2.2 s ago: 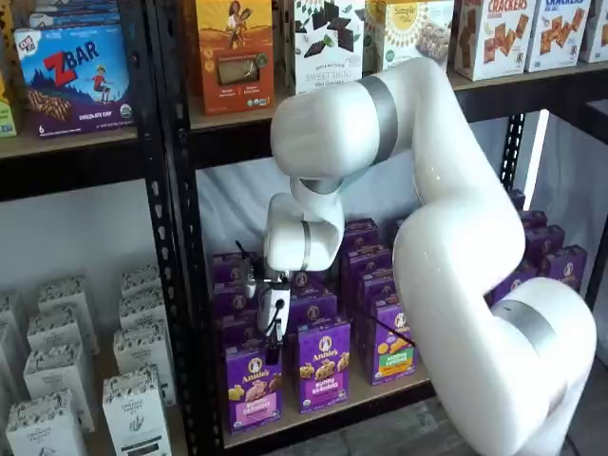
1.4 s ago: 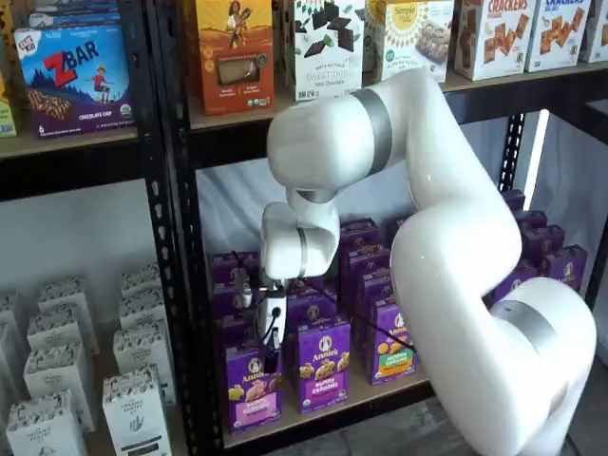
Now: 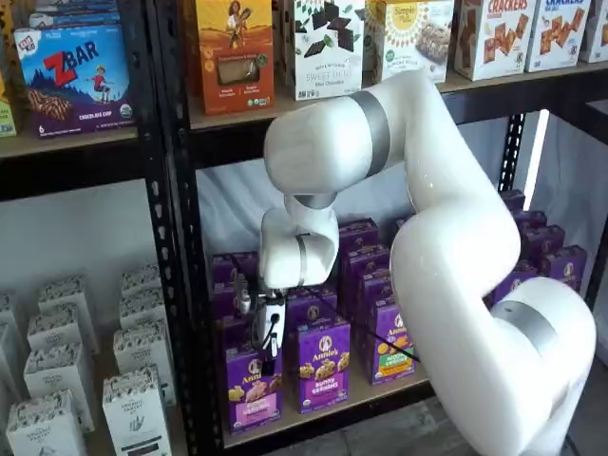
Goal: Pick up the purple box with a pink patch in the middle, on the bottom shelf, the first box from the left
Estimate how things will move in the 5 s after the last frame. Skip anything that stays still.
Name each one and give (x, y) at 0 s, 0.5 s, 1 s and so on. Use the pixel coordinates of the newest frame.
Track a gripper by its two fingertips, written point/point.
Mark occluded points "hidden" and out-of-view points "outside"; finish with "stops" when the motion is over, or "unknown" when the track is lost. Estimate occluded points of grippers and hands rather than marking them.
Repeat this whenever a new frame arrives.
purple box with pink patch: (254, 387) (254, 388) (255, 389) (255, 390) (255, 390) (255, 390) (255, 390) (258, 392) (270, 409) (278, 411) (284, 411)
white gripper with black fingers: (268, 375)/(261, 357) (269, 374)/(263, 359) (269, 374)/(263, 361) (266, 378)/(261, 366) (265, 377)/(261, 365) (264, 376)/(260, 365) (264, 376)/(260, 365) (268, 376)/(264, 365) (278, 389)/(274, 376) (287, 388)/(282, 376) (294, 388)/(289, 375)

